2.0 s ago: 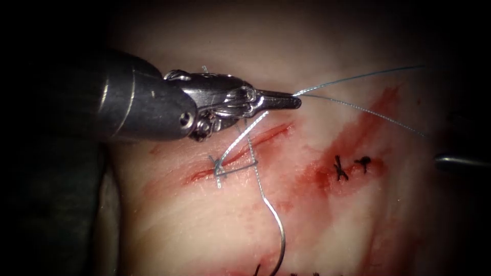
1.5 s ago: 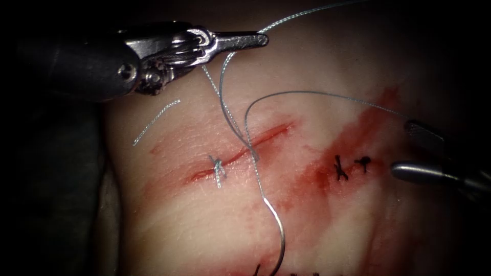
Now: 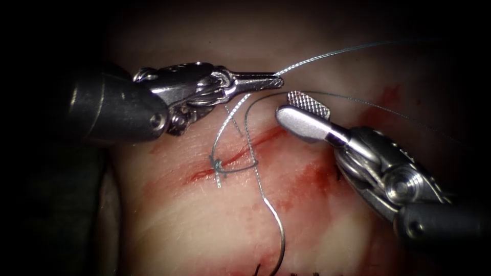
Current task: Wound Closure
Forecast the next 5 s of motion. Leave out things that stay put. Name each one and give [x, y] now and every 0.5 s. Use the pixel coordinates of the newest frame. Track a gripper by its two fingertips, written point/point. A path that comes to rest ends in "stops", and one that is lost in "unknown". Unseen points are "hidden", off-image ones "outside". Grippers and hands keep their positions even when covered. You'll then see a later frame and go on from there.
blue suture thread: [299, 107] [299, 110] [298, 113] [297, 116] [293, 124] [291, 128] [290, 129] [291, 131] [291, 134] [288, 119] [263, 109]
left gripper: [282, 83]/[281, 77] [289, 82]/[281, 73] [290, 82]/[272, 67] [291, 85]/[269, 68] [294, 100]/[285, 93] [321, 99]/[317, 95] [346, 94]/[338, 90] [336, 113]/[330, 109] [326, 131]/[323, 127] [289, 99]/[287, 97] [213, 54]/[212, 51]
right gripper: [277, 113]/[289, 95] [237, 126]/[248, 111] [227, 121]/[233, 112] [217, 122]/[220, 117] [209, 143]/[212, 138] [201, 156]/[204, 150] [195, 161]/[198, 156] [194, 164]/[197, 158] [193, 167]/[197, 161] [191, 180]/[211, 148] [252, 132]/[260, 119]

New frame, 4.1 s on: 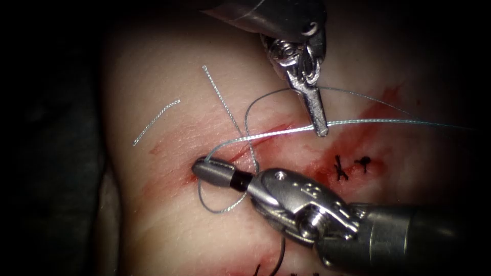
blue suture thread: [292, 134] [288, 115] [257, 107] [258, 103] [262, 101] [264, 99] [261, 98] [258, 96] [257, 96] [253, 94] [251, 97]
curved metal needle: [278, 237] [278, 237] [278, 237] [278, 237] [278, 237] [277, 237] [273, 237] [269, 236] [267, 236] [264, 236] [262, 235]
left gripper: [324, 135]/[321, 131] [281, 90]/[278, 88] [196, 45]/[196, 42] [187, 15]/[186, 12] outside outside outside outside outside outside outside
right gripper: [193, 167]/[196, 162] [190, 183]/[215, 145] [268, 120]/[272, 112] [292, 138]/[297, 129] [261, 185]/[276, 164] [239, 213]/[261, 184] [234, 210]/[257, 181] [228, 208]/[253, 178] [221, 202]/[246, 173] [212, 199]/[226, 181] [219, 213]/[224, 207]

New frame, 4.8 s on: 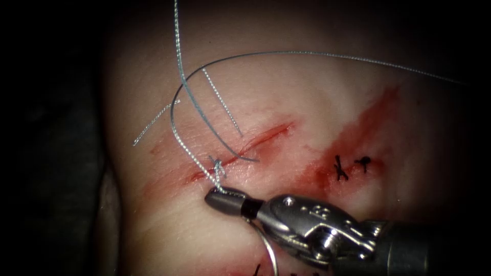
blue suture thread: [249, 92] [253, 105] [257, 119] [292, 98] [315, 88] [318, 81] [311, 100] [290, 113] [269, 130] [267, 108] [265, 85]
curved metal needle: [262, 235] hidden hidden [402, 245] hidden hidden [426, 226] hidden hidden hidden [234, 211]
left gripper: outside outside outside [215, 5]/[213, 2] [226, 14]/[225, 9] [230, 12]/[229, 8] outside outside outside outside [279, 9]/[277, 5]
right gripper: [206, 198]/[210, 191] [239, 236]/[244, 230] [273, 274]/[278, 269] [349, 198]/[353, 190] [424, 152]/[428, 145] [453, 119]/[456, 113] [357, 179]/[361, 171] outside outside outside [176, 134]/[182, 124]

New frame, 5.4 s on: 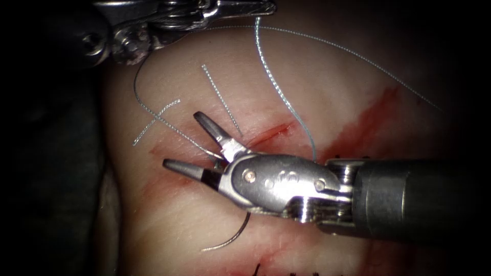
blue suture thread: [261, 84] [265, 97] [268, 107] [265, 103] [265, 100] [261, 100] [273, 100] [276, 97] [275, 100] [277, 103] [288, 111]
curved metal needle: [236, 207] [236, 207] [236, 207] [236, 207] [244, 184] [242, 150] [321, 92] [395, 137] [415, 173] stops
left gripper: [275, 9]/[273, 5] [264, 89]/[263, 84] [253, 150]/[253, 145] [239, 137]/[239, 132] [239, 136]/[238, 130] [239, 135]/[238, 130] [237, 130]/[237, 124] [231, 117]/[230, 111] [219, 107]/[217, 101] [208, 118]/[207, 112] [198, 156]/[197, 151]
right gripper: [163, 163]/[196, 113] [253, 142]/[269, 113] [310, 134]/[314, 117] [231, 176]/[245, 136] [223, 163]/[231, 144] [218, 117]/[223, 107] [299, 58]/[303, 50] [384, 105]/[390, 93] [416, 124]/[423, 110] [413, 98]/[421, 85] [386, 106]/[409, 74]

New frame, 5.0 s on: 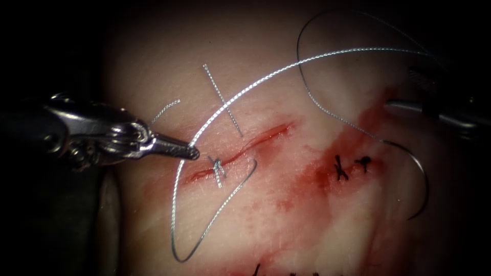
blue suture thread: [288, 111] [292, 92] [295, 84] [299, 77] [303, 69] [298, 82] [305, 81] [311, 75] [311, 73] [321, 81] [323, 85]
left gripper: [198, 156]/[197, 151] [231, 69]/[229, 65] [220, 82]/[218, 78] [209, 96]/[207, 91] [198, 109]/[196, 103] [222, 87]/[220, 82] [215, 100]/[213, 95] [209, 117]/[208, 112] [209, 122]/[207, 117] [235, 140]/[233, 134] [239, 145]/[237, 140]
right gripper: [386, 106]/[409, 74] [232, 120]/[235, 112] [231, 109]/[234, 102] [230, 99]/[234, 92] [229, 88]/[233, 82] [201, 161]/[202, 154] [185, 162]/[185, 155] [203, 125]/[206, 118] [240, 88]/[247, 82] [232, 95]/[238, 89] [225, 101]/[233, 96]

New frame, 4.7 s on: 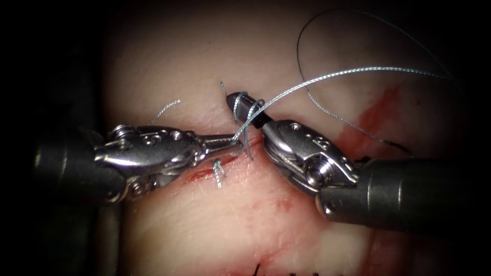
blue suture thread: [322, 84] [323, 85] [325, 85] [326, 86] [326, 85] [326, 84] [326, 81] [311, 77] [307, 80] stops
left gripper: [242, 144]/[239, 139] [238, 146]/[236, 140] [234, 147]/[232, 142] [230, 149]/[229, 143] [233, 147]/[231, 141] [234, 144]/[233, 139] [228, 133]/[227, 128] [202, 53]/[201, 49] [202, 34]/[200, 30] [203, 26]/[202, 22] [203, 16]/[202, 12]
right gripper: [228, 99]/[234, 94] [224, 103]/[232, 97] [220, 107]/[229, 100] [216, 110]/[227, 103] [214, 111]/[235, 99] [213, 102]/[227, 94] [222, 99]/[229, 93] [229, 117]/[235, 111] [234, 144]/[239, 138] [252, 158]/[256, 150] [272, 167]/[274, 159]

